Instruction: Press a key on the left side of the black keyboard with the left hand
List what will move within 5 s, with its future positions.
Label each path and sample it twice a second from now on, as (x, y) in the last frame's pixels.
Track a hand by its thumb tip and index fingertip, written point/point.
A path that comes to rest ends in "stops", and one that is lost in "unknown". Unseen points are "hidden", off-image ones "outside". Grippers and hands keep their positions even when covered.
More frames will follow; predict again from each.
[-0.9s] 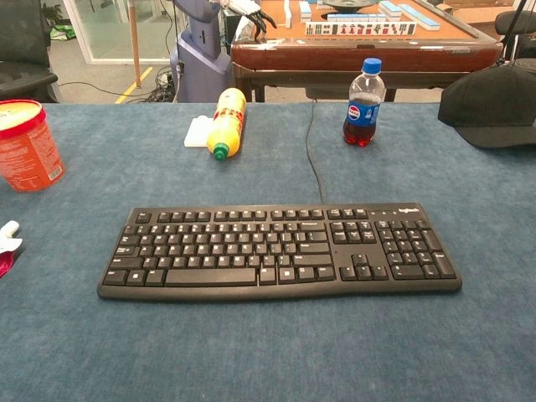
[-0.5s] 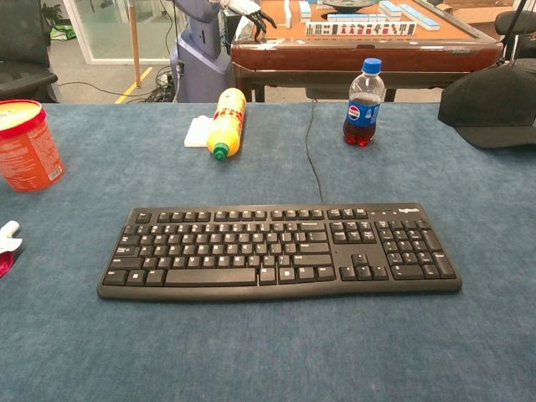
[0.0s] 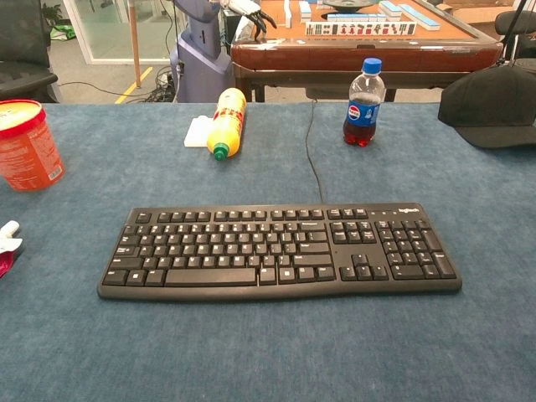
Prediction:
left robot hand: outside (18, 198)/(89, 161) (54, 218)/(122, 200) (86, 243)/(151, 233) (107, 258)/(167, 251) (124, 239)/(179, 234) (136, 243)/(187, 241) (144, 244)/(193, 244) (145, 248)/(193, 248) (142, 248)/(192, 248) (134, 231)/(184, 230)

